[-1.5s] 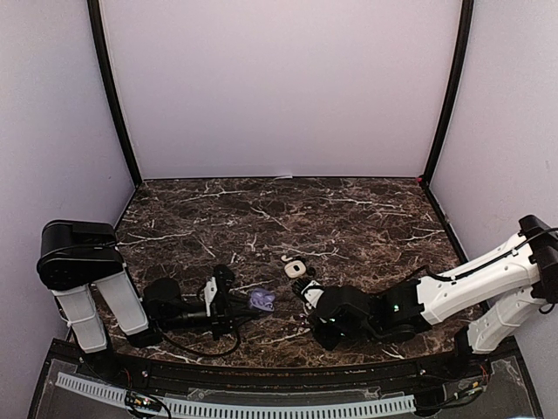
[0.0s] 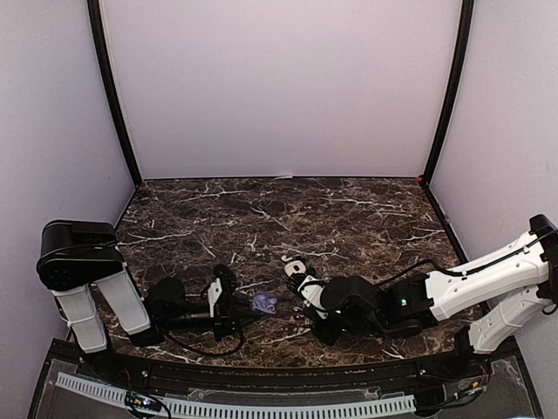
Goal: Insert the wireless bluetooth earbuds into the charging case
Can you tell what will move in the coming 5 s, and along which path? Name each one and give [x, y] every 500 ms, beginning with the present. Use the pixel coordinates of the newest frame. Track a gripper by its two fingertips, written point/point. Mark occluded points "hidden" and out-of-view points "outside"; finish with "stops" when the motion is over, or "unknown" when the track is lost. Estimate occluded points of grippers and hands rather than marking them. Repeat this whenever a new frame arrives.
purple charging case: [265, 303] [267, 303] [269, 305] [270, 306] [270, 309] [270, 312] [270, 313] [270, 314] [271, 315] [271, 316] hidden
purple earbud: [298, 312] [289, 306] [281, 306] [277, 306] [274, 310] [272, 313] [272, 314] [271, 315] [271, 316] [271, 317] hidden
robot's left gripper: [256, 307]/[259, 315] [259, 307]/[261, 315] [260, 310]/[262, 318] [261, 311]/[263, 319] [262, 314]/[263, 322] [262, 314]/[263, 322] [262, 315]/[263, 324] stops
robot's right gripper: [304, 310]/[304, 310] [296, 306]/[296, 306] [286, 305]/[286, 305] [285, 305]/[285, 305] [276, 305]/[276, 305] [274, 308]/[274, 308] [274, 308]/[274, 308] [274, 309]/[274, 309] [273, 310]/[273, 310] [273, 311]/[273, 311] [273, 315]/[273, 315]

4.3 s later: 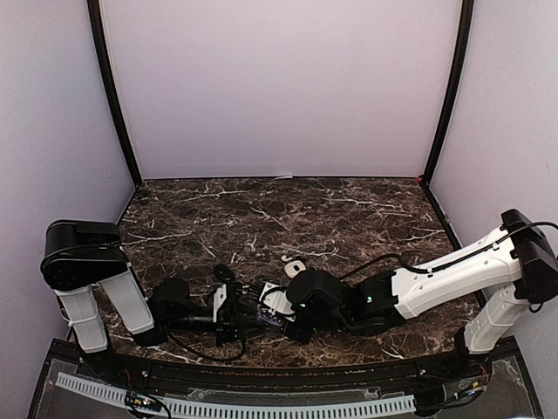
robot's right gripper: [273, 311]/[273, 311] [273, 314]/[273, 314] [273, 316]/[273, 316] [275, 317]/[275, 316] [275, 318]/[275, 317] [273, 323]/[274, 321] [272, 327]/[273, 321] [281, 318]/[284, 308] [282, 306]/[282, 306] [277, 314]/[277, 314] [276, 309]/[276, 309]

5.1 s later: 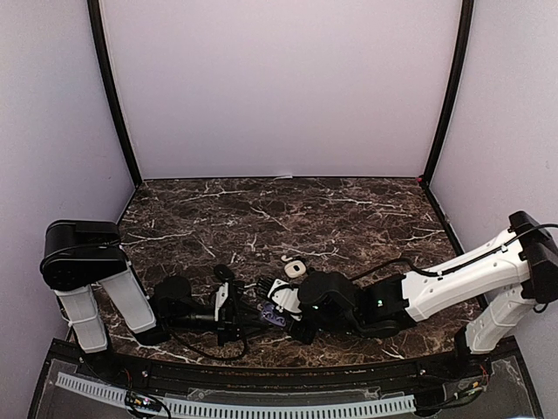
robot's right gripper: [275, 310]/[275, 310] [273, 313]/[273, 313] [287, 291]/[287, 291] [295, 293]/[295, 293] [282, 307]/[282, 307] [284, 308]/[284, 308] [290, 306]/[291, 299] [287, 327]/[288, 310] [282, 330]/[283, 317] [282, 328]/[283, 318] [282, 327]/[283, 312]

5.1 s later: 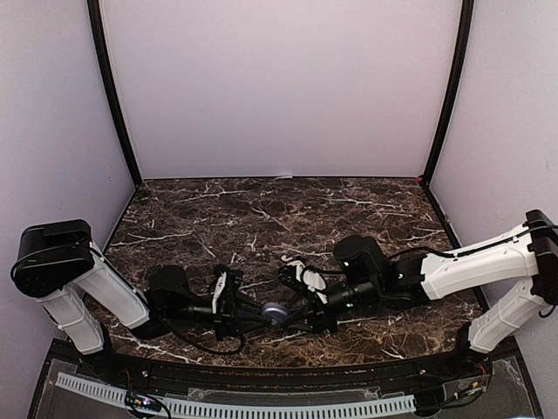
purple charging case: [275, 312] [274, 312] [313, 274] [351, 252] [360, 261] stops
robot's left gripper: [269, 311]/[269, 320] [270, 311]/[269, 320] [255, 276]/[264, 305] [224, 265]/[248, 276] [207, 264]/[234, 273] [201, 265]/[229, 273] [194, 267]/[223, 275] [190, 267]/[220, 272] [188, 272]/[217, 277] stops
robot's right gripper: [282, 327]/[283, 313] [280, 324]/[281, 315] [311, 289]/[316, 284] [350, 261]/[357, 260] [359, 267]/[364, 269] [359, 262]/[381, 265] [356, 251]/[382, 250] [317, 259]/[339, 251] [286, 271]/[308, 260] stops

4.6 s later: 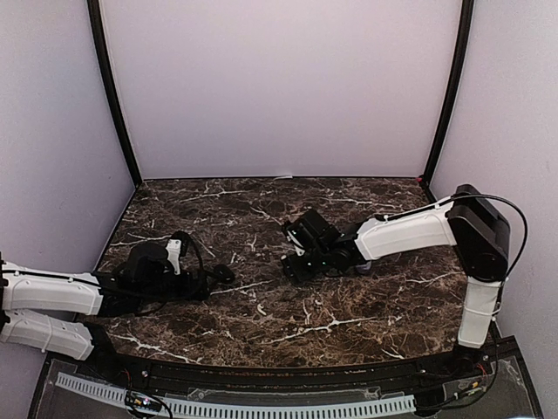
white charging case: hidden hidden hidden hidden hidden [284, 283] [280, 294] [272, 299] [269, 303] stops
robot's left gripper: [189, 273]/[217, 277] [187, 275]/[214, 278] [187, 274]/[213, 277] [186, 276]/[213, 279] [187, 277]/[214, 280] [205, 284]/[226, 288] [236, 287]/[248, 287] [253, 293]/[261, 293] [255, 296]/[263, 296] stops
robot's right gripper: [285, 272]/[306, 261] [283, 273]/[302, 263] [282, 273]/[303, 262] [282, 278]/[300, 267] [286, 277]/[301, 267] [280, 297]/[293, 284] [276, 306]/[288, 289] [268, 306]/[280, 287] [264, 308]/[275, 289] stops

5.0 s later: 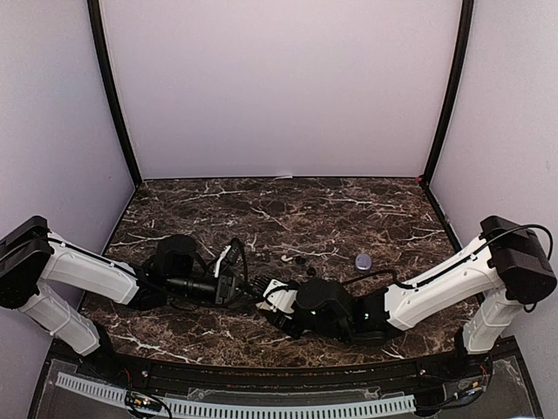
white charging case: [266, 305] [267, 304] [267, 295] [265, 289] [262, 288] [262, 291] [262, 294] [262, 289] [262, 283] [262, 285] [262, 287]
robot's left gripper: [259, 298]/[262, 298] [261, 297]/[263, 296] [262, 291]/[264, 290] [259, 289]/[260, 288] [255, 287]/[257, 287] [256, 285]/[257, 285] [255, 295]/[256, 295] [255, 288]/[255, 288] [254, 282]/[254, 281] [253, 284]/[253, 283] [253, 287]/[253, 286]
robot's right gripper: [261, 309]/[273, 290] [263, 307]/[275, 288] [265, 301]/[278, 282] [265, 310]/[287, 277] [274, 303]/[292, 277] [297, 315]/[305, 278] [295, 299]/[297, 273] [298, 277]/[307, 251] [299, 279]/[309, 243] [297, 308]/[297, 272] [285, 312]/[281, 281]

